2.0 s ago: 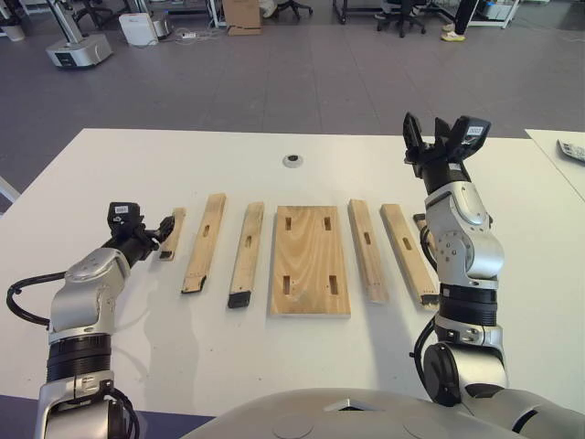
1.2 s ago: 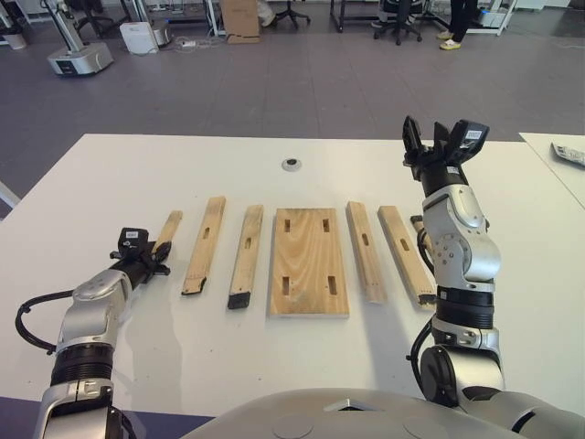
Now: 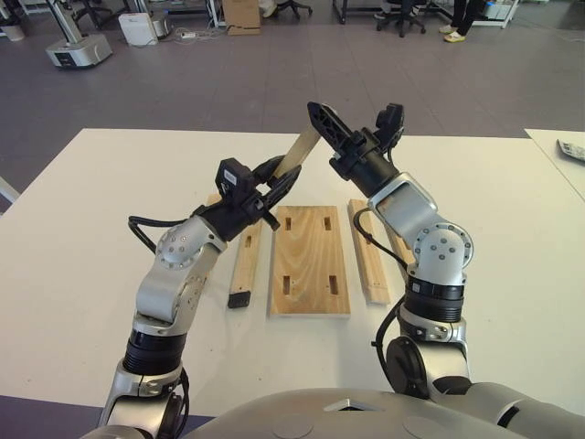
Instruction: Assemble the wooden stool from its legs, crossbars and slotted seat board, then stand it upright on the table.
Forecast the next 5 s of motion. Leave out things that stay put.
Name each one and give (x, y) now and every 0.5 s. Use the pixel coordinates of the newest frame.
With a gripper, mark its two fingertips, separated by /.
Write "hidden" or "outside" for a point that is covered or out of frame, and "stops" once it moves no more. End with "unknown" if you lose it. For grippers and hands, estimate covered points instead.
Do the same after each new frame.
short wooden crossbar: (301, 148) (322, 142) (365, 180) (383, 211) (382, 213) (380, 213) (378, 212) (378, 213) (378, 214) (384, 197) (400, 46)
plain wooden leg: (367, 251) (367, 251) (367, 251) (367, 251) (369, 249) (371, 247) (374, 245) (372, 245) (370, 245) (377, 227) (320, 75)
left gripper: (284, 156)/(301, 166) (254, 148)/(271, 157) (212, 163)/(230, 167) (204, 178)/(222, 179) (205, 177)/(224, 178) (203, 174)/(223, 176) (202, 171)/(221, 173) (203, 178)/(222, 179) (204, 184)/(223, 185) (214, 134)/(236, 140) (247, 68)/(251, 62)
right gripper: (309, 102)/(323, 104) (329, 105)/(343, 107) (368, 154)/(383, 157) (384, 187)/(401, 191) (382, 190)/(399, 193) (378, 191)/(395, 194) (374, 192)/(391, 195) (366, 229)/(391, 228) (363, 260)/(391, 255) (377, 246)/(399, 240) (348, 128)/(366, 117)

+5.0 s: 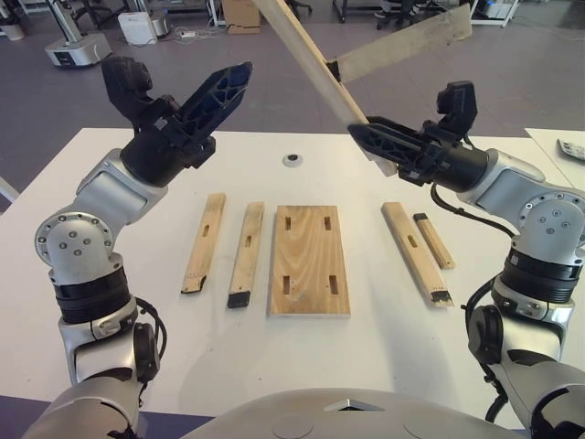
short wooden crossbar: (400, 46) (400, 129) (406, 221) (400, 230) (402, 231) (395, 227) (382, 184) (346, 176) (320, 185) (317, 188) (316, 167)
plain wooden leg: (320, 75) (348, 142) (385, 238) (378, 244) (386, 242) (380, 236) (375, 233) stops
wooden leg with frayed black tip: (417, 253) (417, 253) (418, 254) (425, 254) (427, 253) stops
left gripper: (247, 68)/(251, 62) (219, 110)/(226, 104) (188, 163)/(203, 156) (193, 174)/(209, 166) (196, 182)/(212, 172) (195, 186)/(212, 175) (195, 169)/(217, 160) (250, 171)/(267, 185) (287, 189)/(301, 214) (290, 202)/(303, 218) (300, 196)/(310, 206)
right gripper: (348, 128)/(366, 117) (362, 174)/(381, 167) (385, 254)/(407, 246) (372, 263)/(402, 258) (390, 224)/(408, 226) (383, 209)/(395, 205) (376, 161)/(390, 158) (334, 153)/(342, 146) (298, 165)/(302, 155) (291, 152)/(294, 142) (298, 65)/(303, 53)

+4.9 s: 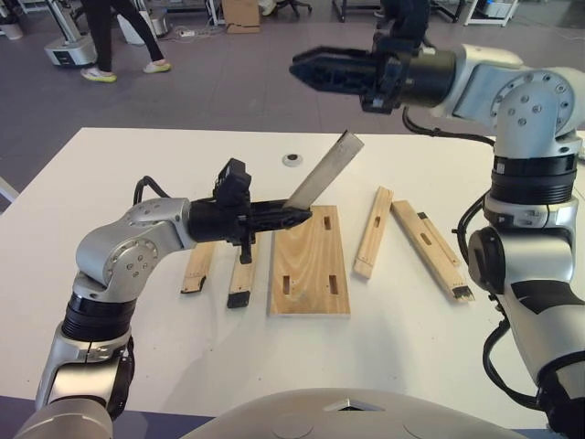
short wooden crossbar: (320, 177) (302, 123) (307, 119) (318, 131) (366, 192) (392, 188) (393, 186) (394, 200) (394, 204) (388, 209) (390, 210)
plain wooden leg: (373, 232) (373, 232) (373, 232) (374, 233) (380, 234) (385, 234) (387, 234) (388, 235) (388, 236) (384, 239) (382, 240)
left gripper: (302, 203)/(312, 214) (295, 167)/(304, 173) (300, 164)/(310, 170) (293, 160)/(305, 169) (269, 189)/(279, 195) (263, 198)/(272, 203) (263, 193)/(273, 197) (263, 192)/(273, 195) (265, 192)/(275, 196) (267, 193)/(278, 197) (261, 186)/(271, 190)
right gripper: (290, 69)/(294, 58) (330, 47)/(336, 36) (312, 69)/(326, 63) (319, 87)/(332, 82) (367, 163)/(380, 161) (394, 164)/(408, 163) (396, 164)/(411, 162) (397, 179)/(411, 178) (396, 185)/(410, 183) (387, 193)/(402, 191) (381, 228)/(401, 224)

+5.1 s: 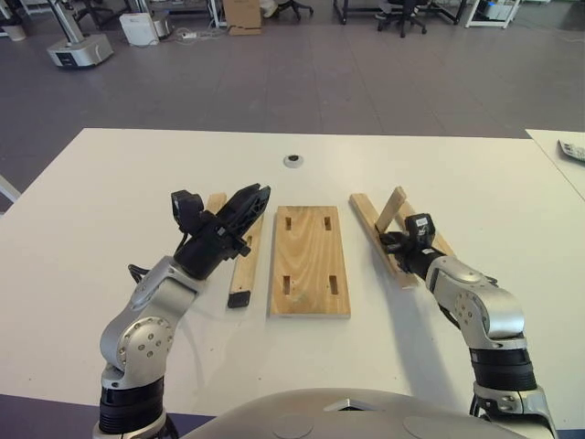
short wooden crossbar: (390, 209) (395, 208) (395, 208) (382, 195) (362, 48) (333, 29) (321, 34) (314, 44) (268, 83) (264, 103) (285, 161)
plain wooden leg: (382, 240) (386, 238) (386, 238) (380, 228) (329, 102) (281, 78) (264, 86) (255, 102) (222, 117) (214, 130) (224, 176)
left gripper: (260, 184)/(270, 187) (263, 190)/(274, 193) (271, 197)/(281, 199) (230, 177)/(243, 179) (208, 107)/(222, 106) (245, 84)/(234, 56) (246, 71)/(235, 46) (238, 60)/(232, 44) (210, 80)/(214, 75) (205, 89)/(212, 93) (228, 131)/(232, 150)
right gripper: (380, 236)/(400, 232) (383, 233)/(410, 226) (384, 262)/(410, 252) (382, 247)/(405, 238) (349, 134)/(374, 131) (334, 136)/(357, 133) (325, 144)/(348, 140) (318, 153)/(340, 149) (367, 167)/(384, 166) (391, 160)/(404, 159) (413, 137)/(426, 136)

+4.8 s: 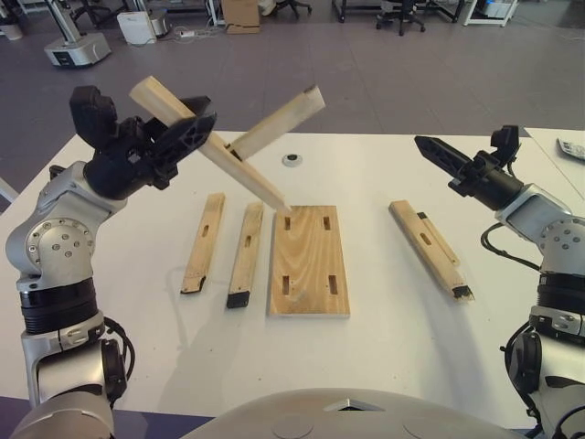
short wooden crossbar: (275, 123) (301, 217) (307, 240) (314, 254) (322, 254) (324, 257) (324, 257) (324, 257) (327, 262) stops
plain wooden leg: (212, 146) (242, 219) (249, 238) (258, 248) (268, 252) stops
wooden leg with black taped end: (247, 255) (247, 255) (247, 255) (247, 255) (247, 255) (247, 255) (245, 250) (242, 249) (239, 223) (291, 46) (336, 71)
left gripper: (210, 99)/(217, 114) (254, 180)/(255, 204) (266, 202)/(266, 227) (276, 221)/(276, 248) (289, 224)/(290, 249) (271, 259)/(278, 292) (230, 252)/(262, 267) (224, 256)/(250, 267) (217, 235)/(238, 243) (256, 100)/(270, 105) (272, 132)/(291, 142)
right gripper: (415, 137)/(428, 137) (410, 136)/(424, 135) (406, 138)/(420, 137) (403, 138)/(417, 137) (399, 139)/(413, 138) (399, 136)/(414, 135) (388, 151)/(402, 150) (385, 157)/(398, 156) (384, 157)/(398, 156) (388, 14)/(420, 0) (367, 0)/(399, 0)

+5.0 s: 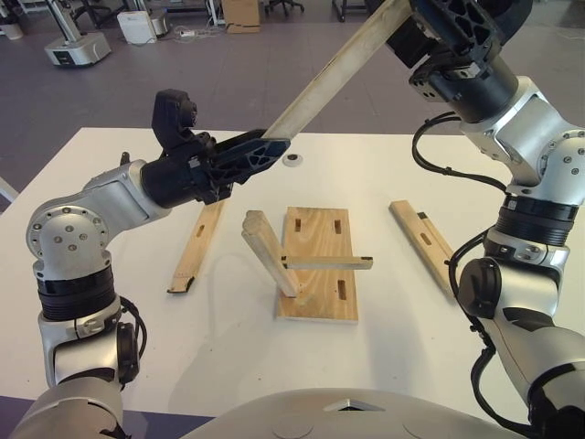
short wooden crossbar: (327, 262) (327, 262) (327, 262) (327, 262) (323, 257) (317, 249) (317, 241) (314, 231) (309, 228) (301, 228) (306, 219)
plain wooden leg: (271, 254) (271, 254) (271, 254) (271, 254) (268, 249) (264, 241) (264, 235) (262, 229) (259, 228) (251, 227) (257, 220)
wooden leg with black taped end: (336, 71) (335, 61) (381, 136) (413, 215) (405, 237) (391, 241) (381, 231) (368, 222) (357, 219) (349, 219) (353, 209)
slotted wooden seat board: (318, 264) (318, 264) (318, 264) (318, 264) (315, 260) (310, 255) (308, 248) (304, 241) (300, 238) (294, 235) (297, 228)
left gripper: (272, 132)/(291, 142) (195, 65)/(206, 65) (148, 117)/(164, 112) (137, 170)/(157, 164) (143, 163)/(162, 159) (153, 155)/(172, 152) (191, 169)/(210, 172) (224, 191)/(245, 199) (227, 214)/(249, 219) (233, 245)/(255, 247) (230, 245)/(253, 247)
right gripper: (367, 0)/(399, 0) (382, 0)/(401, 0) (404, 99)/(413, 89) (423, 195)/(421, 173) (419, 221)/(414, 197) (405, 229)/(400, 204) (390, 223)/(385, 197) (374, 216)/(368, 192) (360, 214)/(354, 190) (354, 223)/(352, 198) (361, 213)/(365, 190)

